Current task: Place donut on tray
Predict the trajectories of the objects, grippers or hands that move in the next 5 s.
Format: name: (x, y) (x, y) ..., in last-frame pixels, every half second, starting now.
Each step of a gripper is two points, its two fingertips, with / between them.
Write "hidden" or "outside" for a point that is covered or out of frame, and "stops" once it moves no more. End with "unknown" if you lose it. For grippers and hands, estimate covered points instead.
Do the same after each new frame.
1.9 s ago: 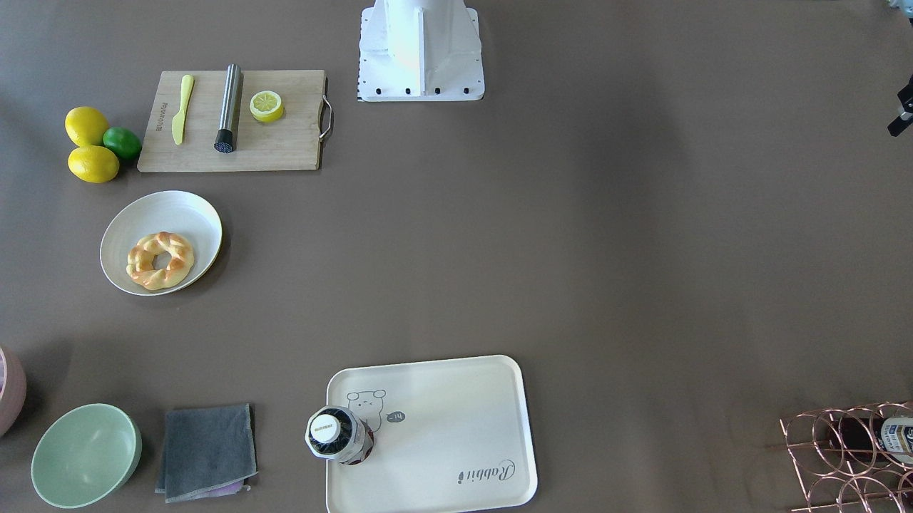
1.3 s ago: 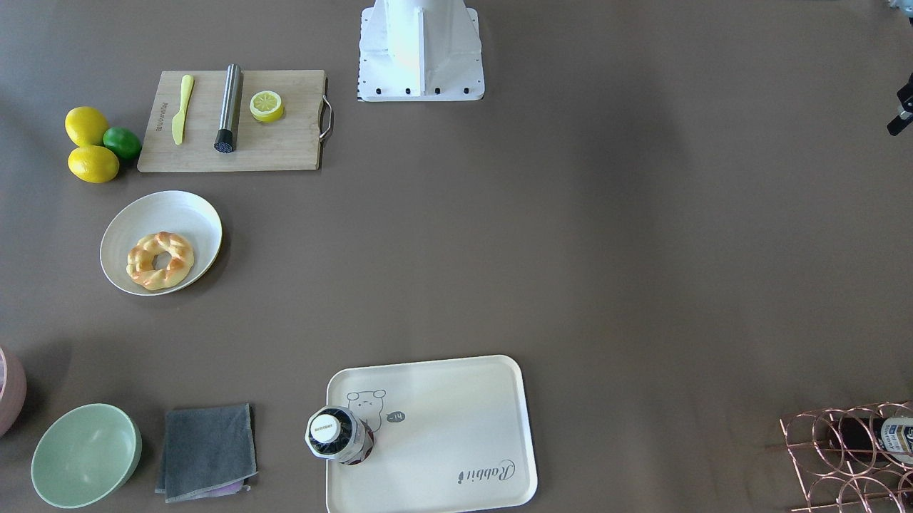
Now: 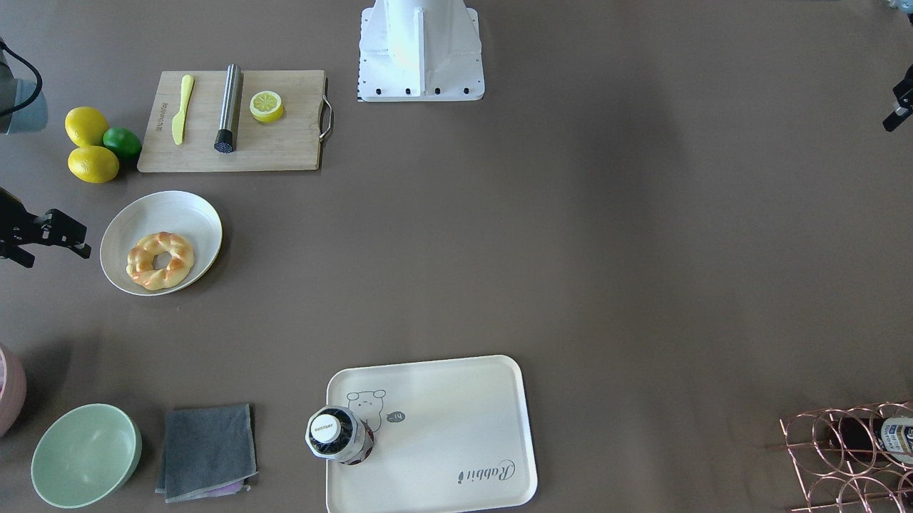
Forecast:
white bowl: (161, 244) (161, 244) (168, 247) (178, 253) (188, 258) (244, 243) (301, 229) (345, 212) (381, 195) (417, 177) (424, 182)
golden braided donut: (160, 261) (160, 261) (166, 264) (176, 270) (185, 275) (240, 261) (295, 247) (339, 231) (375, 213) (410, 194) (417, 201)
robot's left gripper: outside/(889, 131) outside/(888, 131) outside/(888, 131) outside/(887, 131) (888, 163)/(836, 151) (740, 189)/(692, 182) (606, 197)/(558, 193) (536, 182)/(490, 180) (512, 173)/(469, 172) (494, 172)/(470, 173) (481, 172)/(478, 172)
robot's right gripper: (91, 255)/(39, 264) (108, 256)/(61, 263) (99, 260)/(89, 262) (105, 262)/(103, 262) (141, 272)/(139, 272) (217, 256)/(215, 257) (288, 211)/(286, 211) (330, 193)/(328, 193) (353, 184)/(351, 184) (357, 179)/(355, 179) (359, 175)/(357, 175)

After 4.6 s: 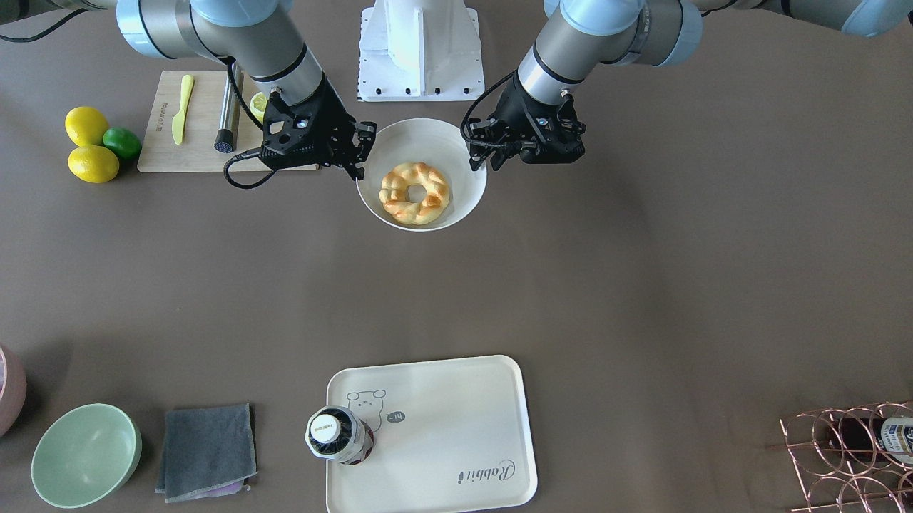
white bowl: (421, 175) (424, 183) (427, 191) (433, 220) (443, 295) (454, 369) (460, 418) (458, 422) stops
golden braided donut: (414, 192) (417, 202) (421, 212) (427, 242) (438, 316) (449, 389) (456, 438) (453, 443) stops
robot's left gripper: (494, 172)/(470, 173) (480, 172)/(478, 172) (475, 169)/(474, 169) (497, 208)/(496, 208) (528, 294)/(527, 294) (520, 362)/(519, 362) (512, 390)/(511, 390) (514, 392)/(505, 395) (530, 373)/(494, 384) (620, 325)/(579, 329) (797, 257)/(737, 246)
robot's right gripper: (358, 178)/(356, 178) (359, 175)/(357, 175) (366, 171)/(352, 174) (358, 173)/(310, 179) (293, 197)/(240, 203) (182, 213)/(124, 222) (122, 211)/(62, 221) (115, 210)/(55, 221) (106, 213)/(45, 224) (33, 233)/outside outside

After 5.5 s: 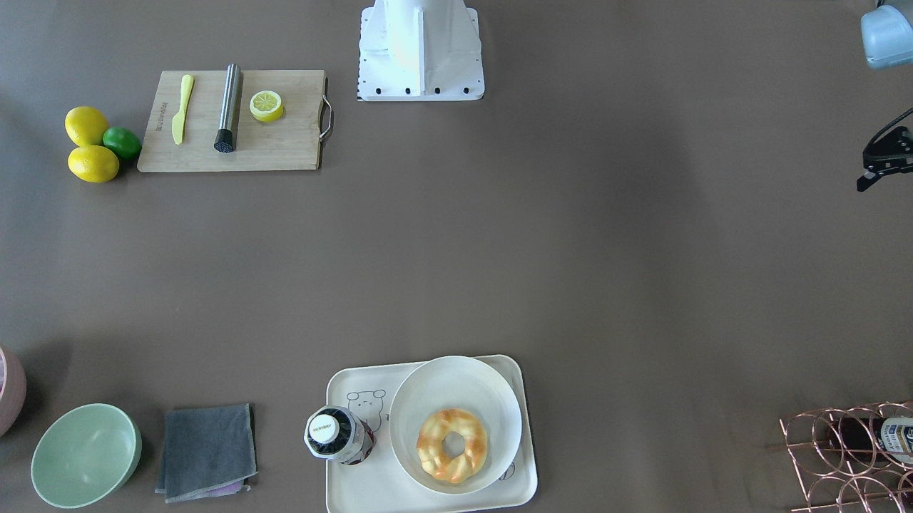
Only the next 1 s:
robot's left gripper: outside/(859, 192) outside/(892, 175) outside/(900, 171)

